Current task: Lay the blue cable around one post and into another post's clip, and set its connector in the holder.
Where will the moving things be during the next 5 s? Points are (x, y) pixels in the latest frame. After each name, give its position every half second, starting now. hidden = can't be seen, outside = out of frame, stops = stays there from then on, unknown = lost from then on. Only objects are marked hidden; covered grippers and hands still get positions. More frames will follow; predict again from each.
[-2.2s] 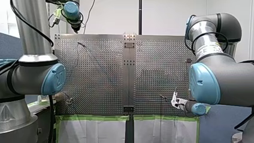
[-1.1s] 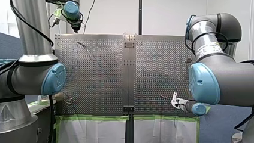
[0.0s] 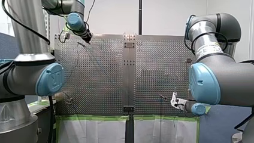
robot's left gripper: (90, 39) (98, 55) (103, 66) (109, 72) (116, 78) (133, 79) (150, 79) (163, 85) (154, 93) (150, 105) (148, 103)

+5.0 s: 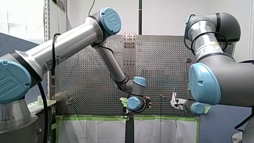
robot's left gripper: (148, 103) (148, 107) (152, 99) (150, 100) (151, 98) (153, 97) (153, 102) (153, 105) (153, 103) (152, 101) (152, 99)
robot's right gripper: (178, 103) (178, 102) (178, 103) (180, 103) (181, 104) (184, 103) (187, 101) (188, 100) (190, 100) (190, 99) (190, 97)

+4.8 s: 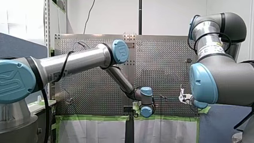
robot's left gripper: (152, 100) (151, 99) (152, 100) (154, 99) (156, 100) (158, 107) (160, 101) (160, 97) (161, 98) (160, 100) (164, 98)

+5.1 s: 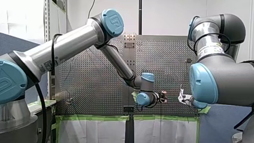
robot's left gripper: (165, 98) (167, 98) (160, 99) (153, 99) (151, 98) (151, 98) (151, 98) (151, 98) (151, 98) (148, 97) (146, 89)

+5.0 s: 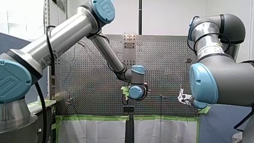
robot's left gripper: (146, 89) (137, 86) (131, 84) (121, 81) (112, 79) (106, 76) (103, 64) (91, 54) (76, 45) (76, 44) (78, 47)

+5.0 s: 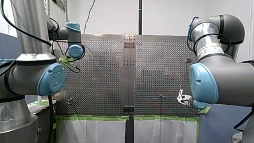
blue cable: (116, 79) (116, 79) (116, 79) (115, 79) (115, 79) (115, 79) (115, 78) (116, 76) (117, 73) (119, 72) (120, 71)
robot's right gripper: (188, 99) (187, 100) (187, 100) (187, 99) (187, 99) (186, 99) (186, 99) (188, 99) (188, 99) (191, 99) (194, 93)

